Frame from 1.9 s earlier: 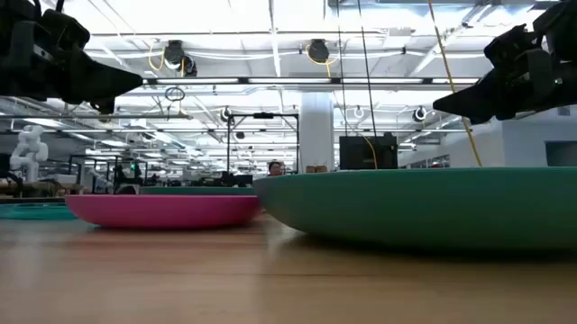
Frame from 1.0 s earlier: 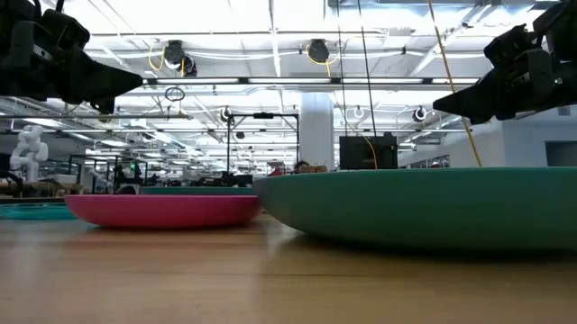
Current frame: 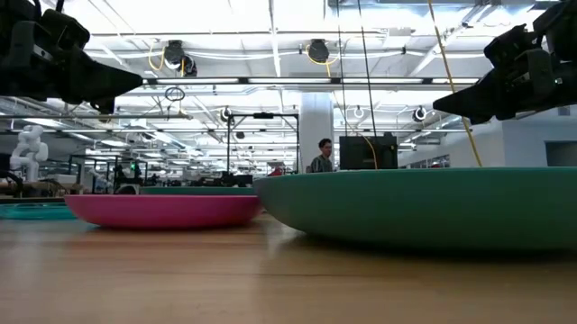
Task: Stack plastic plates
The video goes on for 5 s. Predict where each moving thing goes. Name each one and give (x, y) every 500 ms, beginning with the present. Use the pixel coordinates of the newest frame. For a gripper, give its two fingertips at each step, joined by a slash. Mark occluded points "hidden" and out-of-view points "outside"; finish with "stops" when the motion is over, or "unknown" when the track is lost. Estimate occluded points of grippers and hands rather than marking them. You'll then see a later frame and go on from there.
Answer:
robot's left gripper: (142, 82)/(139, 80) (142, 82)/(139, 80) (142, 73)/(140, 71) (141, 41)/(138, 37) (146, 46)/(145, 42) (149, 35)/(148, 31) (175, 41)/(174, 37) (239, 49)/(240, 45) (287, 84)/(288, 80) (337, 112)/(339, 110) (326, 125)/(329, 122)
robot's right gripper: (436, 120)/(435, 121) (436, 120)/(435, 120) (434, 112)/(434, 113) (432, 66)/(431, 69) (430, 20)/(429, 23) (409, 16)/(408, 19) (405, 41)/(404, 44) (407, 54)/(406, 56) stops

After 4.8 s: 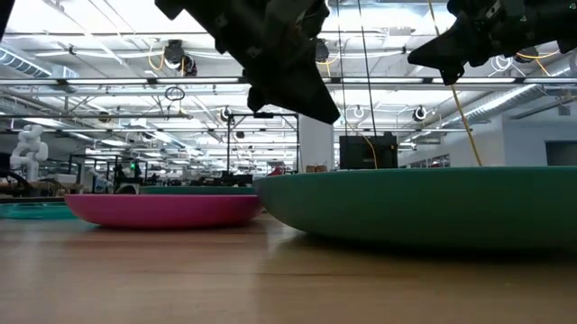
light green plastic plate: (451, 209) (451, 209) (451, 209) (451, 209) (451, 209) (451, 209) (451, 209) (451, 209) (452, 210) (447, 207) (409, 175)
robot's left gripper: (332, 118)/(335, 116) (320, 130)/(331, 121) (322, 139)/(336, 130) (326, 172)/(341, 168) (323, 187)/(338, 183) (320, 189)/(336, 185) (321, 197)/(338, 193) (323, 205)/(340, 201) (328, 204)/(335, 202) (334, 193)/(335, 192) (328, 117)/(329, 116)
robot's right gripper: (408, 58)/(407, 60) (408, 58)/(407, 60) (409, 59)/(408, 61) (410, 64)/(409, 66) (413, 73)/(412, 75) stops

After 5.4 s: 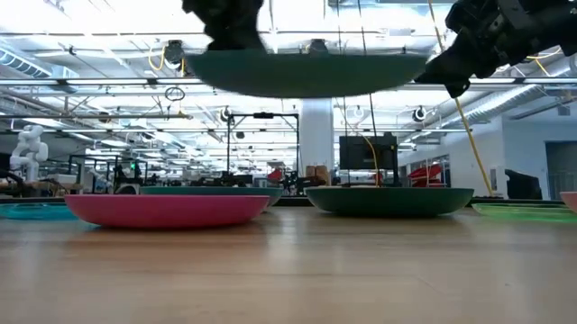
light green plastic plate: (306, 73) (276, 103) (246, 134) (216, 165) (216, 166) (216, 176) (215, 191) stops
robot's left gripper: (268, 72)/(269, 71) (219, 116)/(219, 116) (200, 132)/(201, 132) (198, 143)/(200, 143) (197, 143)/(200, 143) (195, 143)/(202, 143) (205, 139)/(215, 139) (284, 81)/(294, 69) (294, 78)/(305, 67) (320, 121)/(332, 112) (322, 124)/(333, 115)
robot's right gripper: (414, 77)/(413, 79) (413, 77)/(412, 79) (413, 77)/(412, 79) (414, 77)/(413, 79) (414, 77)/(413, 79) (414, 77)/(413, 79) (414, 77)/(413, 79) (414, 77)/(413, 79) (409, 63)/(408, 66) (410, 35)/(409, 37) (431, 1)/(429, 4)

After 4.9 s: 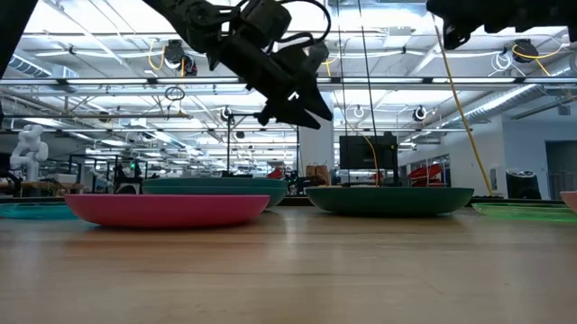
robot's left gripper: (321, 125)/(333, 116) (331, 105)/(342, 96) (320, 117)/(330, 110) (334, 130)/(346, 122) (340, 166)/(353, 164) (323, 181)/(336, 180) (317, 188)/(329, 187) (314, 192)/(326, 191) (317, 197)/(327, 198) (325, 195)/(327, 195) (333, 188)/(334, 188)
robot's right gripper: (429, 2)/(427, 5) (420, 28)/(418, 30) (419, 25)/(418, 27) (420, 29)/(418, 31) (421, 33)/(419, 35) (421, 35)/(419, 37) (421, 36)/(419, 38) (421, 36)/(419, 38) (421, 36)/(420, 39) (421, 37)/(420, 39) (422, 41)/(421, 43)

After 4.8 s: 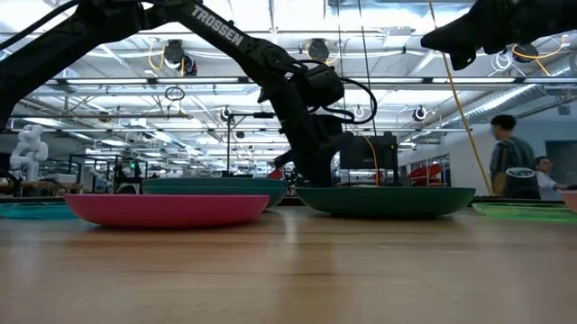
dark green plastic plate: (386, 202) (388, 188) (338, 148) (289, 119) (251, 131) (234, 134) (237, 127) (232, 119) (217, 136) (213, 156) (213, 156)
robot's left gripper: (330, 193)/(330, 193) (335, 161)/(336, 161) (320, 111)/(321, 111) (260, 96)/(260, 96) (221, 110)/(222, 110) (218, 112)/(218, 112) (217, 110)/(218, 110) (213, 92)/(213, 92) (185, 119)/(186, 120) (187, 128)/(189, 128) (187, 128)/(189, 128)
robot's right gripper: (422, 41)/(421, 43) (423, 44)/(421, 46) (423, 46)/(422, 48) (425, 51)/(423, 53) (426, 54)/(424, 56) stops

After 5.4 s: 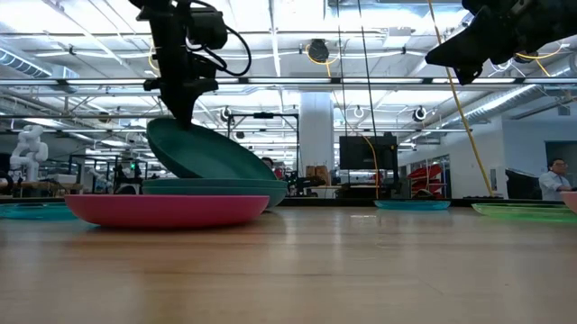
dark green plastic plate: (213, 157) (215, 176) (215, 182) stops
peach plastic plate: (572, 202) (572, 202) (572, 202) (572, 202) (572, 202) (572, 202) (572, 202) (572, 202) (572, 202) (569, 201) (559, 200)
robot's left gripper: (187, 128)/(189, 128) (187, 127)/(195, 128) (216, 102)/(220, 103) (202, 98)/(205, 97) (190, 88)/(192, 86) (180, 83)/(182, 81) (172, 88)/(174, 85) stops
robot's right gripper: (427, 58)/(425, 60) (428, 60)/(426, 62) (416, 54)/(416, 56) (386, 61)/(386, 64) (349, 62)/(350, 64) (385, 115)/(387, 116) (479, 139)/(480, 140) (499, 125)/(503, 128) (540, 126)/(565, 132) outside outside

